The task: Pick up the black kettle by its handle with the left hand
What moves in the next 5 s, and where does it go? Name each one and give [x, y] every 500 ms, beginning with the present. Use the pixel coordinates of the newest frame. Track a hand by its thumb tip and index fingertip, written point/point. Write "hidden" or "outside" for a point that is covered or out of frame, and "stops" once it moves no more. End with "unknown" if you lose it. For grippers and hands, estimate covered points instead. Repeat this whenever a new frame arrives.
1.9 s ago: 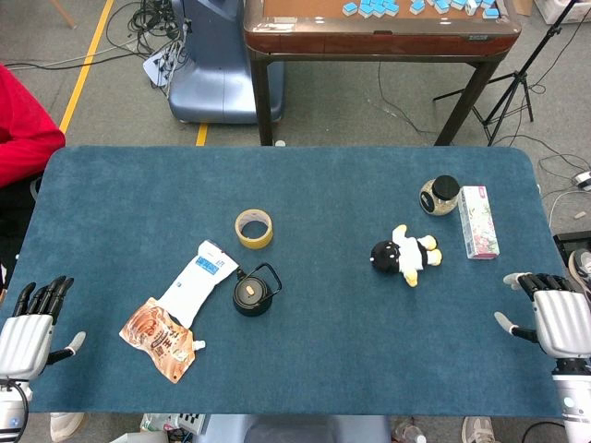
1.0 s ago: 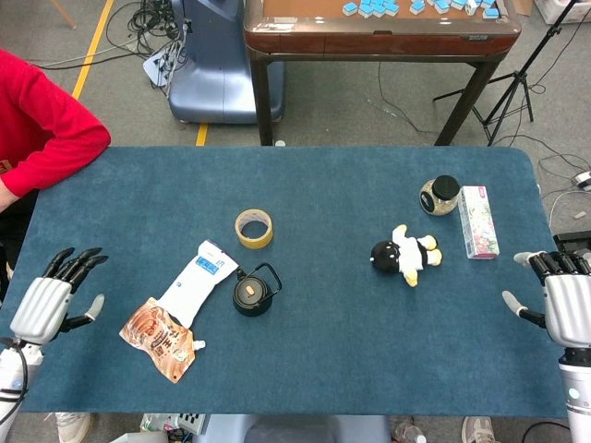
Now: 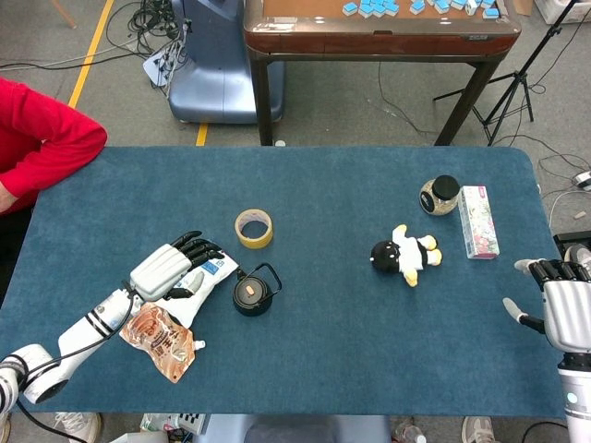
black kettle: [254, 293] [254, 293] [254, 293] [254, 293] [252, 294] [226, 303] [219, 303] [218, 303] [219, 306] [222, 316] [225, 323]
left robot hand: [202, 273]/[223, 257] [233, 269]/[248, 260] [260, 269]/[274, 260] [278, 282]/[290, 275] [275, 293]/[282, 286] [248, 307]/[252, 299] [232, 300]/[234, 288] [220, 281]/[223, 273] [229, 288]/[230, 279] [244, 318]/[249, 309] [243, 337]/[259, 312]
right robot hand: [504, 299]/[515, 265] [504, 303]/[514, 269] [513, 307]/[525, 274] [517, 312]/[528, 278] [518, 314]/[530, 281] [512, 314]/[523, 281] [511, 316]/[522, 282] [514, 316]/[525, 283] [517, 317]/[528, 285] [519, 319]/[531, 287] [521, 320]/[534, 287]
human hand: [0, 207]/[1, 212] [0, 208]/[3, 215] [0, 209]/[4, 218] [0, 200]/[2, 207] [0, 211]/[3, 219] outside outside [18, 194]/[29, 197] outside outside outside

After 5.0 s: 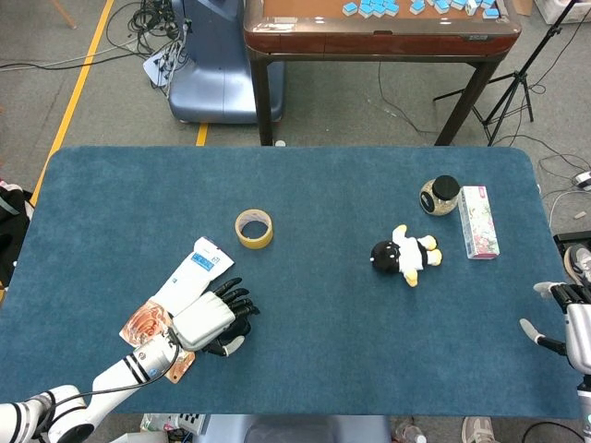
black kettle: [225, 323] [225, 323] [226, 322] [220, 318] [211, 304] [207, 293] stops
white packet with blue label: [191, 279] [191, 279] [191, 279] [191, 279] [187, 272] [184, 267] stops
left robot hand: [243, 337]/[259, 312] [255, 347]/[275, 299] [254, 342]/[278, 298] [240, 337]/[268, 297] [211, 325]/[239, 285] [192, 302]/[214, 267] [181, 298]/[194, 271] [189, 311]/[195, 281] [199, 323]/[201, 293] [204, 328]/[204, 297] [207, 331]/[204, 299]

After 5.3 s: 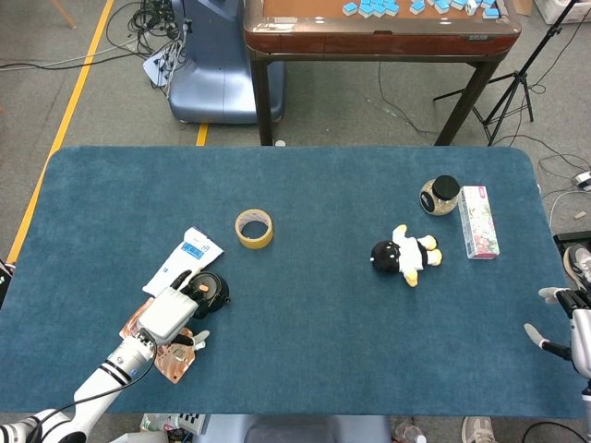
black kettle: [206, 293] [206, 293] [207, 294] [206, 296] [206, 298] [207, 304] [209, 306] [209, 309] [200, 305] [190, 296] [184, 290]
left robot hand: [209, 332]/[203, 300] [210, 332]/[201, 299] [211, 334]/[202, 301] [212, 337]/[202, 304] [214, 341]/[203, 309] [218, 345]/[204, 316] [223, 343]/[206, 315] [228, 322]/[204, 305] [222, 305]/[196, 293] [209, 290]/[187, 284] [199, 280]/[181, 280]
right robot hand: [525, 325]/[539, 293] [525, 324]/[537, 292] [525, 324]/[539, 293] [528, 325]/[542, 293] [529, 326]/[543, 295] stops

